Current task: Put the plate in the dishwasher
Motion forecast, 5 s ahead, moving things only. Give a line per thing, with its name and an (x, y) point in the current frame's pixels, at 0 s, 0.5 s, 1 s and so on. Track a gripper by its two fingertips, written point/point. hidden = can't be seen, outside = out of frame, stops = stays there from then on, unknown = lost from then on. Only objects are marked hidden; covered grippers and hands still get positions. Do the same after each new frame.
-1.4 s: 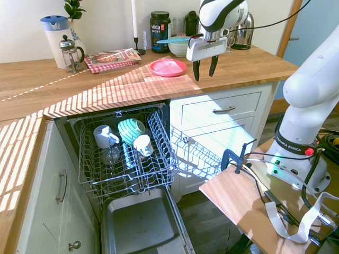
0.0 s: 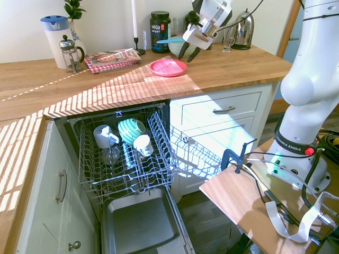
pink plate: (168, 68) (167, 68) (165, 69) (162, 70) (164, 66) (144, 84) (114, 110) (110, 125) (109, 140) (107, 153) (109, 156)
robot gripper: (179, 59)/(188, 62) (177, 63)/(185, 66) (176, 67)/(183, 68) (176, 69)/(179, 70) (174, 62)/(176, 61) (147, 75)/(149, 74) (112, 98)/(113, 96) (102, 128)/(104, 125) (98, 156)/(99, 152) (93, 163)/(93, 157) (89, 162)/(89, 151)

